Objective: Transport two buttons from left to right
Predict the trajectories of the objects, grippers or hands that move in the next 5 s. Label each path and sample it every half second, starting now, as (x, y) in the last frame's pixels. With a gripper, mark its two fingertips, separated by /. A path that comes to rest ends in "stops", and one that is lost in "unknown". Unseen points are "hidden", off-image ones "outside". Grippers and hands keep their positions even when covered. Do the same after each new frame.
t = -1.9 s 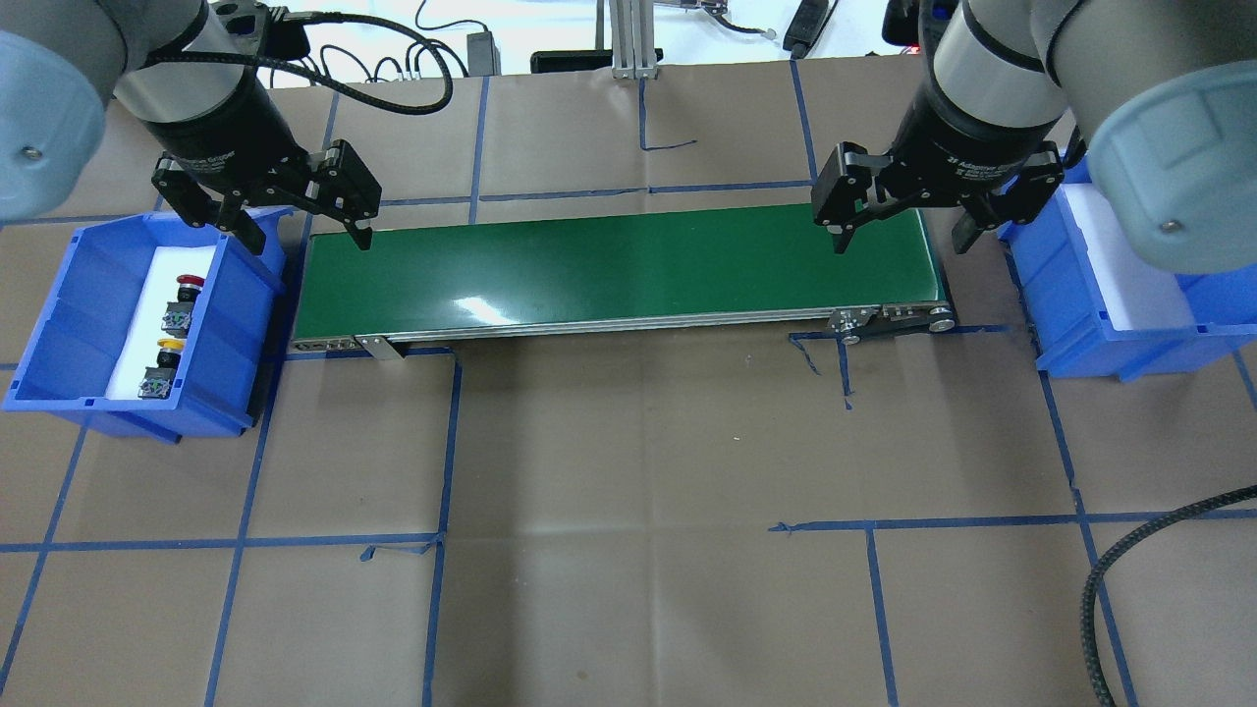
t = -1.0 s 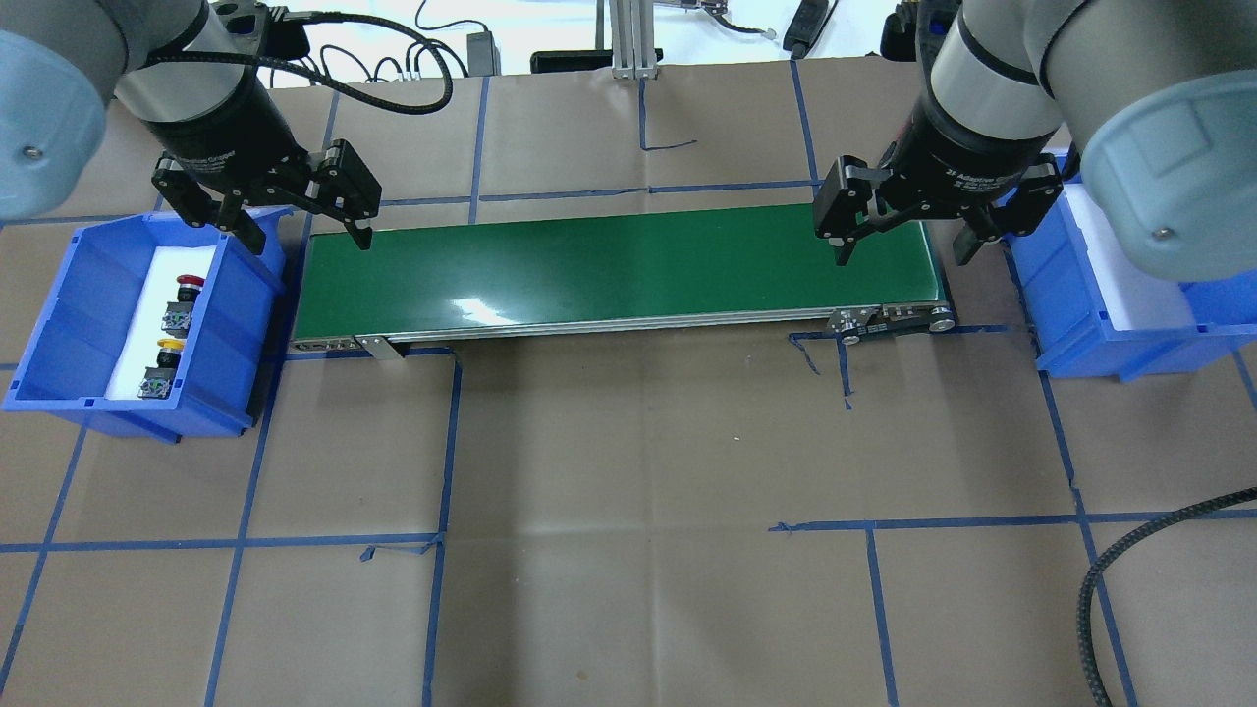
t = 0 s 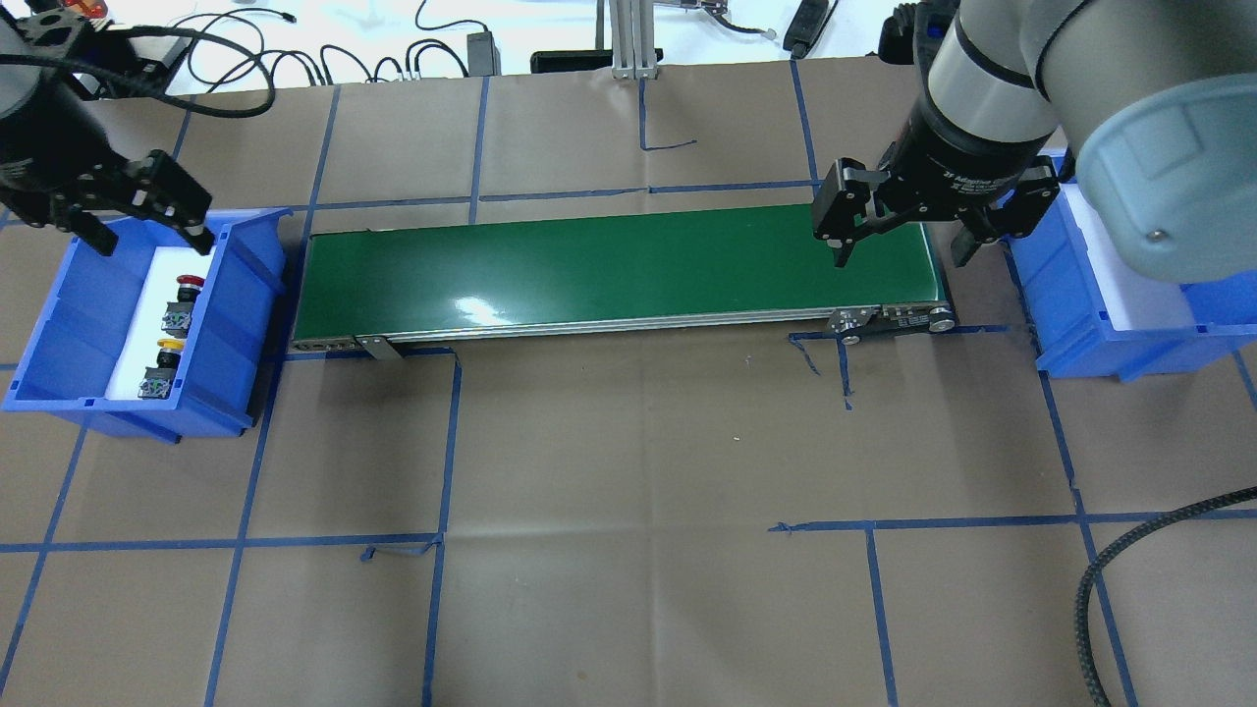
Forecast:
yellow-capped push button: (163, 369) (163, 369) (163, 369) (163, 369) (163, 369) (162, 369) (153, 364) (143, 360) (89, 320) (92, 276) (206, 240)
robot's left gripper: (120, 250)/(210, 248) outside/(57, 302) outside/(75, 328) (67, 357)/(140, 354) (105, 367)/(173, 365) (124, 373)/(190, 371) (135, 375)/(194, 374) (145, 368)/(174, 368) (85, 327)/(118, 327) (72, 282)/(106, 282) (196, 245)/(231, 241)

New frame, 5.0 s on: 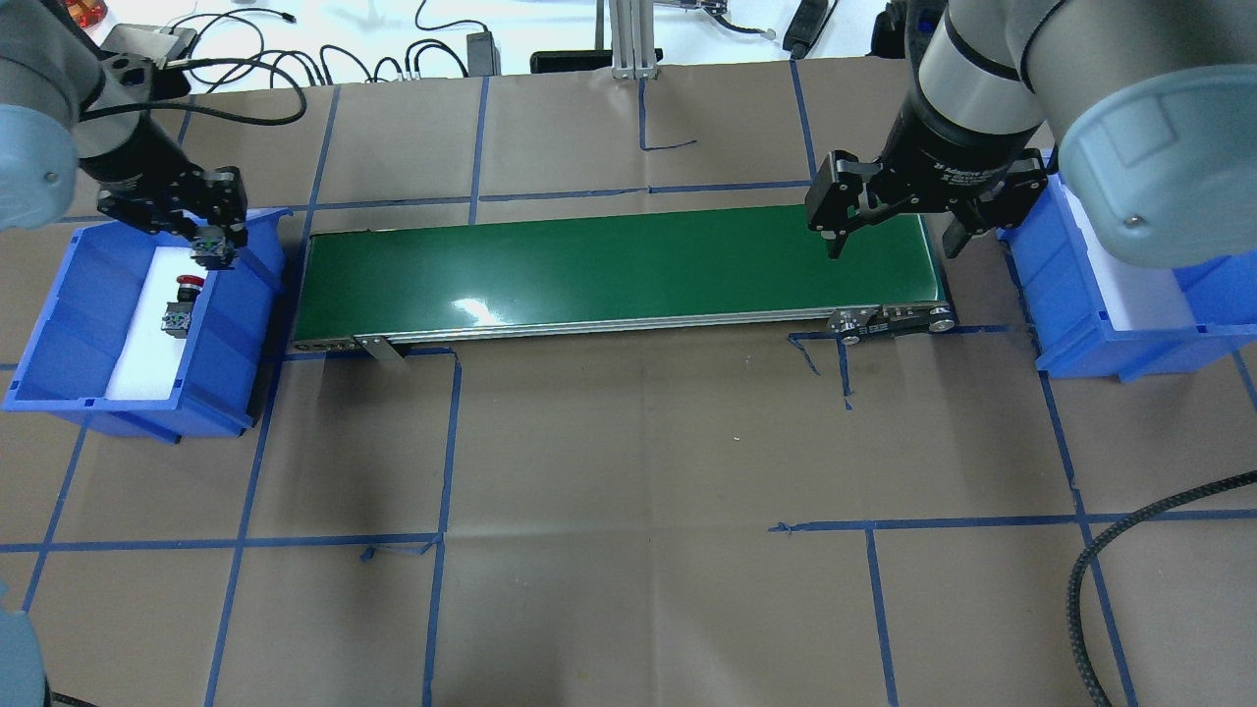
yellow-capped push button: (216, 238) (327, 247) (383, 257) (398, 261) (415, 260) (431, 258) (449, 257) (465, 257) (483, 256) (500, 255) (518, 254)
robot's left gripper: (208, 245)/(243, 240) (336, 246)/(368, 239) (377, 267)/(407, 260) (368, 263)/(412, 253) (328, 234)/(401, 218) (239, 209)/(322, 195) (143, 219)/(226, 209) (67, 252)/(143, 248) (77, 265)/(147, 263) (114, 288)/(181, 287) (141, 311)/(204, 309)

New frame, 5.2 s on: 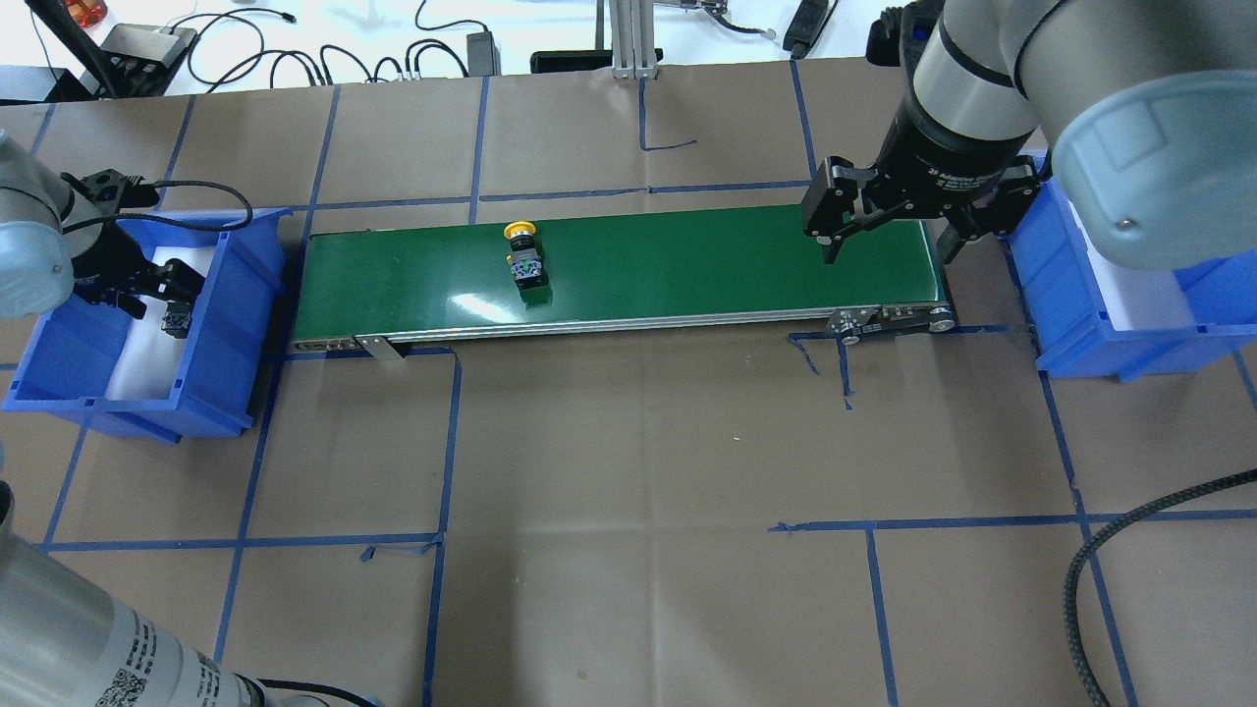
yellow-capped push button: (524, 253) (541, 253) (559, 251) (578, 249) (595, 249) (613, 248) (630, 247) (648, 245) (666, 244) (683, 243) (701, 242)
red-capped push button: (183, 306) (181, 304) (165, 289) (97, 256) (125, 243) (197, 240) (270, 243) (337, 247) (348, 265) (362, 270) (377, 268)
robot's left gripper: (146, 313)/(208, 311) (160, 313)/(207, 313) (154, 296)/(182, 296) (86, 265)/(118, 265) (102, 255)/(136, 253) (226, 236)/(260, 231) (303, 243)/(338, 236) (329, 260)/(361, 254) (342, 280)/(372, 276) (341, 278)/(372, 274) (298, 243)/(370, 234)
robot's right gripper: (832, 253)/(937, 255) (832, 252)/(938, 253) (833, 246)/(939, 248) (833, 244)/(940, 245) (833, 244)/(940, 246) (832, 236)/(938, 238) (828, 226)/(932, 228) (824, 232)/(927, 234) (821, 258)/(921, 259) (819, 262)/(917, 264) (805, 253)/(897, 255)

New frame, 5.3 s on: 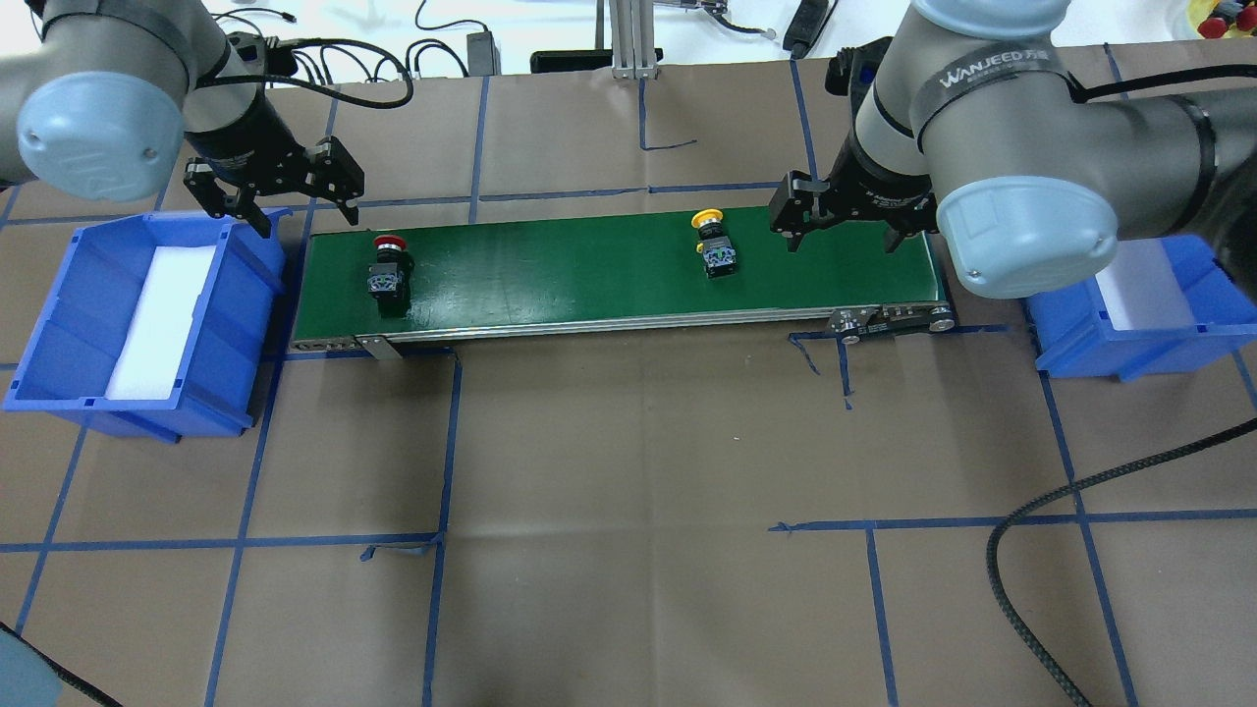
yellow-capped push button: (713, 242) (732, 242) (748, 242) (767, 242) (785, 242) (826, 233) (943, 174) (1137, 132) (1172, 202) (1129, 256) (1115, 283)
red-capped push button: (387, 267) (402, 265) (420, 265) (437, 263) (453, 263) (469, 261) (487, 261) (504, 259) (522, 259) (539, 258) (557, 256)
robot's left gripper: (276, 232)/(355, 220) (296, 238)/(385, 224) (303, 252)/(397, 238) (291, 251)/(387, 237) (288, 247)/(384, 233) (289, 248)/(385, 234) (291, 252)/(387, 238) stops
robot's right gripper: (795, 243)/(884, 245) (765, 231)/(843, 235) (757, 225)/(829, 228) (753, 229)/(823, 234) (756, 244)/(821, 249) (804, 252)/(836, 252) (918, 177)/(954, 176) (1126, 155)/(1166, 152) (1163, 230)/(1200, 228) (1116, 282)/(1150, 281) (1101, 313)/(1133, 312)

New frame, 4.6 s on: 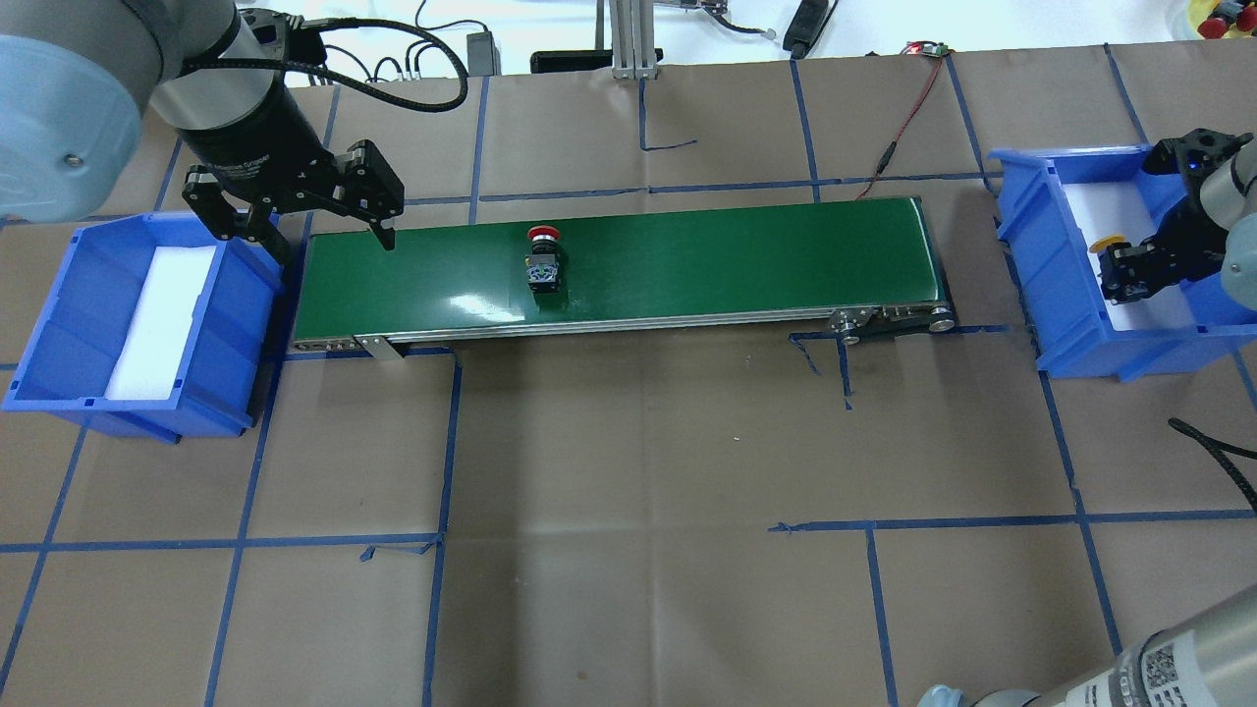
yellow-capped push button: (1119, 267) (1114, 288) stops
red-capped push button: (542, 257) (561, 256) (579, 255) (597, 254) (615, 252) (633, 251) (652, 250) (669, 249) (688, 248) (706, 247) (725, 245)
robot's right gripper: (1110, 290)/(1143, 289) (1101, 313)/(1134, 312) (1092, 306)/(1160, 304) (1141, 237)/(1226, 231) (1122, 181)/(1215, 178) (947, 173)/(1037, 175) (843, 197)/(930, 200) (836, 203)/(923, 206) (830, 218)/(914, 220) (825, 224)/(908, 226) (811, 227)/(892, 230)

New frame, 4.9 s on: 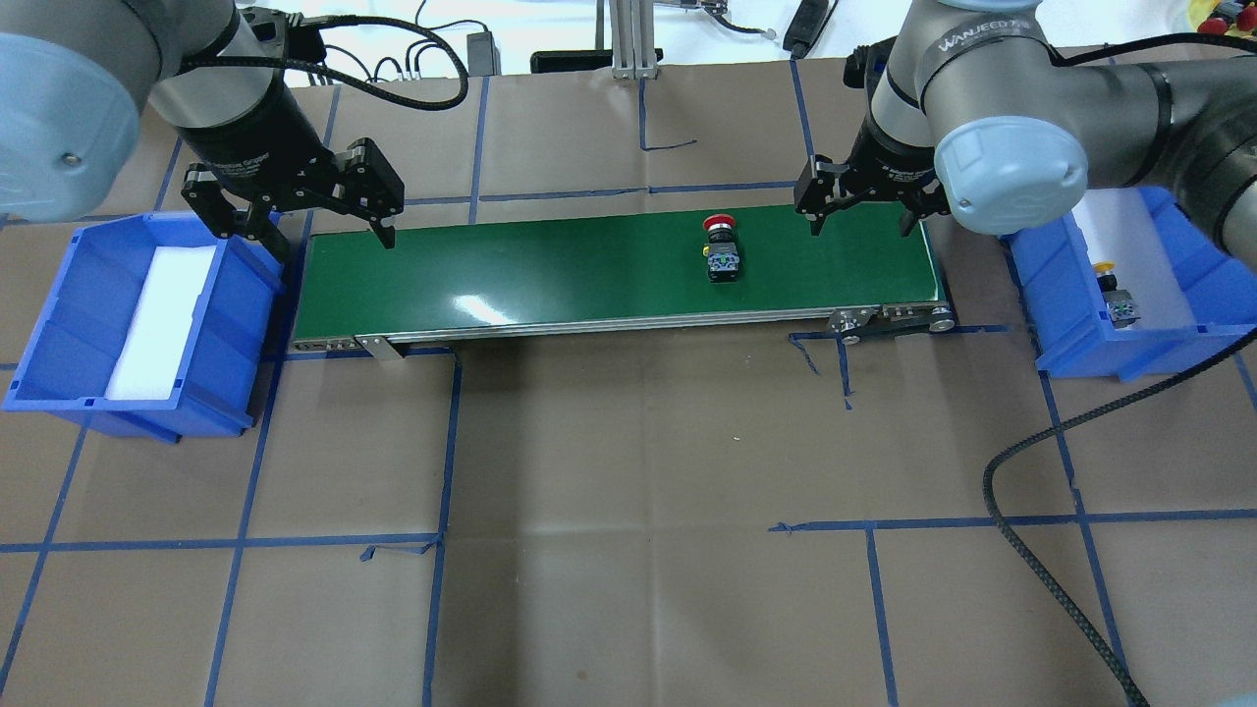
red-capped push button: (721, 245) (740, 245) (756, 245) (776, 245) (796, 246) (812, 244) (873, 204) (988, 143) (1144, 149) (1139, 185) (1129, 207)
robot's right gripper: (817, 227)/(898, 229) (786, 222)/(861, 226) (779, 231)/(851, 235) (777, 237)/(849, 241) (776, 250)/(846, 254) (786, 256)/(838, 258) (818, 229)/(850, 229) (972, 151)/(1008, 149) (1139, 166)/(1175, 162) (1126, 212)/(1158, 210) (1113, 217)/(1144, 215)

